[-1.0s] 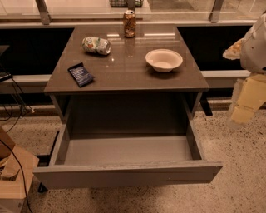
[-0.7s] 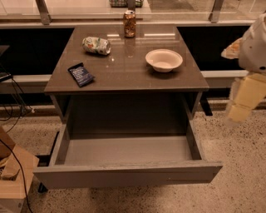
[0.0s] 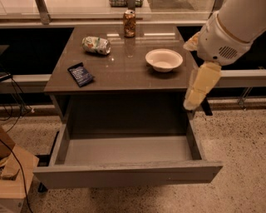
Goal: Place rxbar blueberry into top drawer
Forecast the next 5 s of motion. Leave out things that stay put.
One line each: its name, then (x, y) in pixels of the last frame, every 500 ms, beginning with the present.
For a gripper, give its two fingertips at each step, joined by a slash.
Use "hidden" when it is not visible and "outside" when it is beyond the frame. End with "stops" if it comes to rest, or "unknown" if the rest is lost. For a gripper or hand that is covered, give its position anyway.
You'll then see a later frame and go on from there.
dark blue snack bar: (81, 75) (81, 75) (81, 75) (81, 75) (81, 75) (81, 75) (81, 75) (81, 75) (81, 75) (82, 74) (88, 72)
robot gripper: (184, 47)/(188, 108) (158, 45)/(158, 95) (147, 48)/(146, 92) (138, 50)/(134, 92) (130, 51)/(123, 92) (116, 51)/(109, 88) (100, 49)/(96, 85) (87, 50)/(86, 85) (79, 55)/(80, 87) (79, 62)/(79, 84) (85, 63)/(85, 78)

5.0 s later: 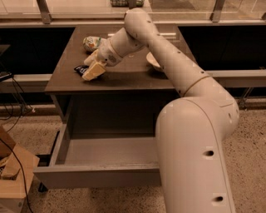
dark blue snack bar: (88, 72) (89, 70) (93, 72) (95, 73) (97, 75) (97, 83) (97, 99) (97, 115) (96, 126) (98, 135) (99, 138)
robot gripper: (85, 63)/(85, 78) (88, 66)/(90, 73) (92, 68)/(94, 74) (95, 69)/(96, 74) (96, 71)/(98, 76) (97, 78)/(99, 83) (97, 94)/(99, 99) (97, 110)/(99, 115) (97, 121)/(99, 126) (99, 130)/(101, 135) (100, 134)/(102, 139)

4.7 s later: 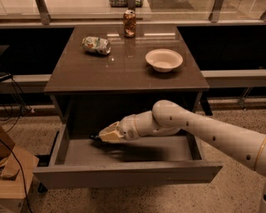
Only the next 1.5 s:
robot gripper: (100, 133)/(101, 138) (100, 135)/(102, 140) (101, 137)/(103, 142) (101, 138)/(103, 144)

